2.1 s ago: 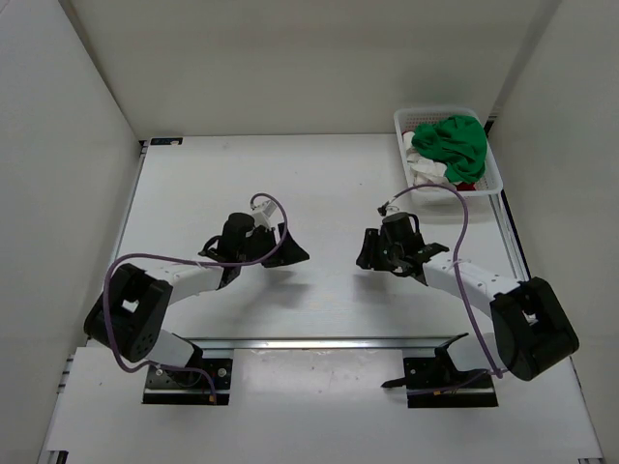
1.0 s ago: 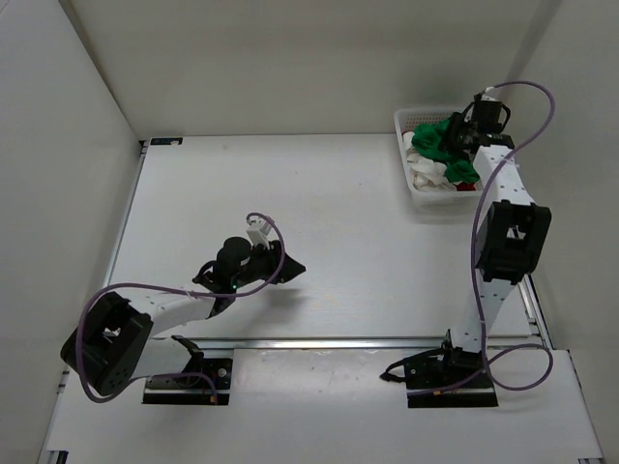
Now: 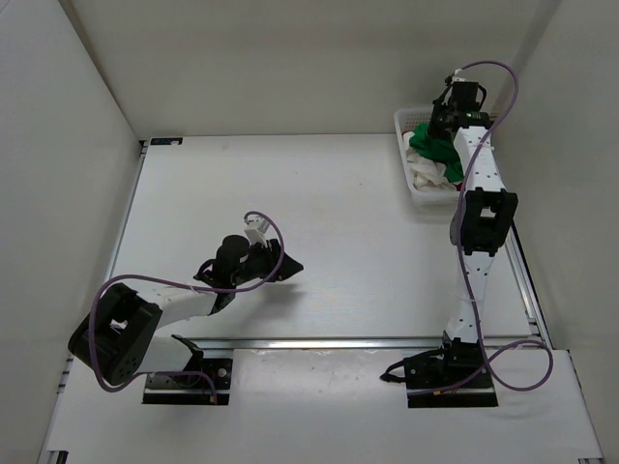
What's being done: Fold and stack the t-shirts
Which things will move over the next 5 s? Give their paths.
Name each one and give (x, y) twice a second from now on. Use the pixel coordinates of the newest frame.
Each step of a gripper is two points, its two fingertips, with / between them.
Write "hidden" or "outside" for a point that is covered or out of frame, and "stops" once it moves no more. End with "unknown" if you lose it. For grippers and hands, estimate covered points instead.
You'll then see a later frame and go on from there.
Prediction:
green t-shirt: (446, 151) (435, 120) (346, 254) (335, 293) (341, 292) (341, 292) (333, 267) (312, 207) (297, 231) (301, 221) (302, 218)
robot's left gripper: (295, 266)/(303, 266) (290, 261)/(298, 260) (254, 243)/(262, 238) (254, 262)/(269, 257) (261, 261)/(284, 258) (266, 253)/(290, 252) (274, 239)/(274, 239) (177, 134)/(177, 134) (225, 176)/(225, 176) (242, 150)/(250, 147) (218, 226)/(228, 219)
robot's right gripper: (428, 131)/(428, 131) (425, 54)/(425, 54) (407, 138)/(407, 138) (411, 190)/(415, 192) (389, 253)/(398, 256) (398, 272)/(410, 279) (384, 238)/(384, 238) (398, 138)/(398, 138) (388, 247)/(388, 247) (387, 217)/(387, 217) (383, 221)/(383, 221)

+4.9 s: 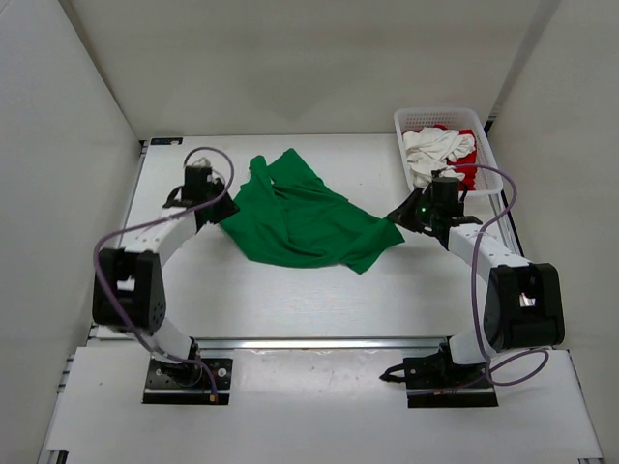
green t-shirt: (302, 218) (302, 218) (297, 219) (296, 219) (296, 219) (296, 219) (298, 220) (301, 227) (303, 232) stops
robot's left gripper: (228, 213)/(238, 208) (233, 229)/(237, 226) (218, 212)/(230, 207) (202, 249)/(212, 244) (196, 260)/(207, 246) (206, 246)/(210, 239) (209, 239)/(209, 239) (207, 221)/(207, 221) (211, 219)/(211, 219) (238, 226)/(238, 226) (236, 225)/(236, 225)
robot's right gripper: (387, 216)/(387, 216) (372, 224)/(372, 224) (377, 226)/(377, 226) (374, 229)/(374, 229) (372, 230)/(372, 230) (372, 231)/(372, 231) (377, 237)/(377, 237) (371, 244)/(371, 244) (388, 268)/(395, 273) (389, 304)/(398, 307) (388, 306)/(393, 308)

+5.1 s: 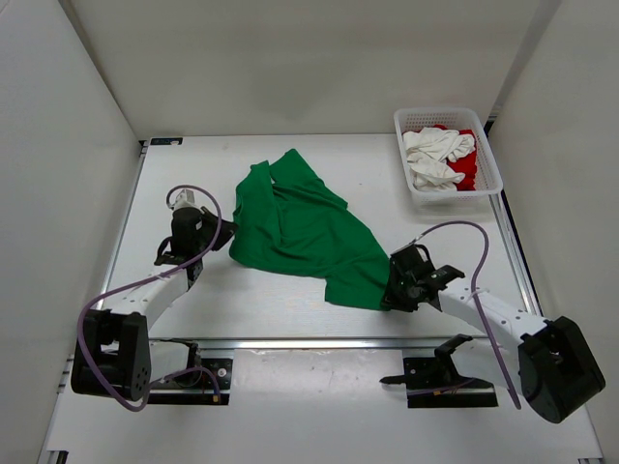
green t-shirt: (306, 233) (307, 219) (307, 189) (301, 191) (303, 172) (297, 144) (289, 171) (299, 229) (299, 230) (298, 226) (297, 224)
robot's left gripper: (236, 225)/(236, 225) (239, 223)/(239, 223) (164, 102)/(164, 102) (140, 97)/(140, 97) (204, 159)/(204, 159) (129, 53)/(129, 53) (184, 221)/(184, 221) (190, 257)/(190, 257) (185, 263)/(185, 263) (186, 259)/(186, 259) (182, 257)/(184, 250)
robot's right gripper: (383, 304)/(389, 306) (387, 298)/(387, 298) (429, 116)/(429, 116) (439, 66)/(439, 66) (390, 104)/(390, 104) outside (405, 239)/(405, 239) (400, 284)/(400, 284) (392, 240)/(392, 240) (382, 213)/(382, 213) (377, 201)/(379, 202)

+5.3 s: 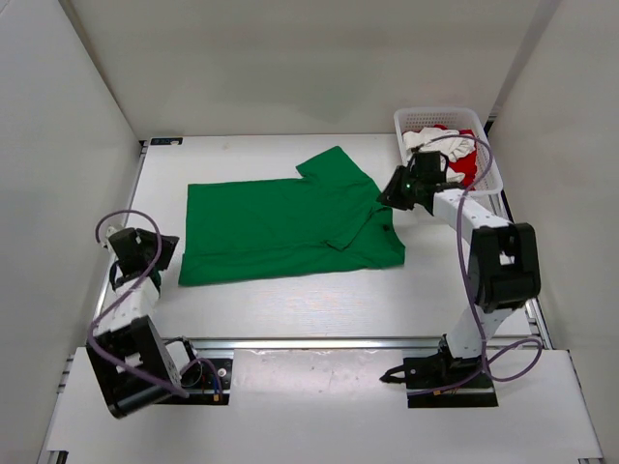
robot's left gripper: (173, 248)/(177, 237) (264, 257)/(269, 253) (268, 261)/(272, 258) (267, 259)/(271, 256) (274, 261)/(278, 258) (281, 260)/(286, 257) (280, 258)/(285, 255) (279, 260)/(284, 257) (278, 260)/(282, 258) (276, 260)/(281, 257) (270, 252)/(274, 249)
robot's right gripper: (378, 199)/(380, 200) (338, 246)/(343, 247) (341, 247)/(345, 248) (333, 228)/(333, 228) (329, 223)/(331, 223) (328, 217)/(331, 217) (320, 214)/(325, 214) (320, 217)/(324, 217) (317, 218)/(321, 218) (319, 219)/(319, 219) (313, 214)/(315, 214)

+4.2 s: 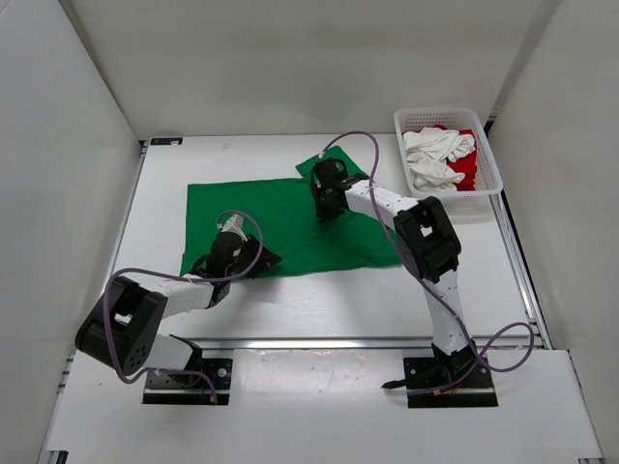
green t-shirt: (297, 222) (297, 222) (297, 222) (297, 230) (296, 244) (296, 252) stops
robot's left gripper: (276, 260)/(281, 258) (273, 255)/(278, 252) (267, 252)/(272, 249) (283, 264)/(288, 262) (277, 295)/(283, 293) (219, 196)/(225, 191) (183, 203)/(193, 195) (188, 206)/(194, 201) (195, 209)/(195, 209) (197, 205)/(197, 205) (198, 204)/(198, 204)
robot's right gripper: (320, 219)/(320, 219) (316, 215)/(316, 215) (322, 220)/(323, 220) (370, 256)/(370, 256) (375, 288)/(375, 288) (326, 230)/(326, 230) (321, 265)/(321, 265) (321, 256)/(321, 256) (339, 189)/(345, 189) (335, 165)/(345, 166) (340, 171)/(340, 171)

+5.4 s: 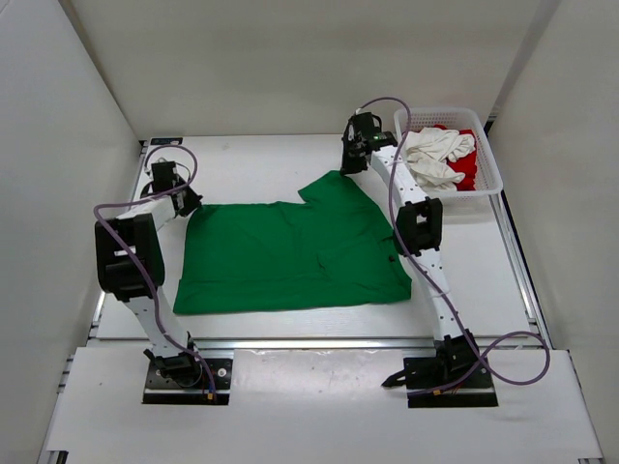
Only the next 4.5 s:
green t-shirt: (296, 252) (296, 252) (293, 257) (292, 265) (294, 269) stops
robot's left gripper: (198, 203)/(198, 203) (195, 200)/(195, 200) (193, 201)/(193, 201) (185, 215)/(185, 215) (184, 233)/(184, 233) (182, 246)/(184, 243) (221, 227)/(225, 222) (273, 257)/(277, 254) stops
robot's right gripper: (341, 171)/(341, 171) (353, 168)/(353, 168) (360, 218)/(360, 218) (385, 224)/(385, 224) (394, 258)/(394, 258) (393, 282)/(394, 282) (360, 243)/(360, 243) (338, 248)/(345, 248) (338, 256)/(338, 256) (329, 291)/(329, 291)

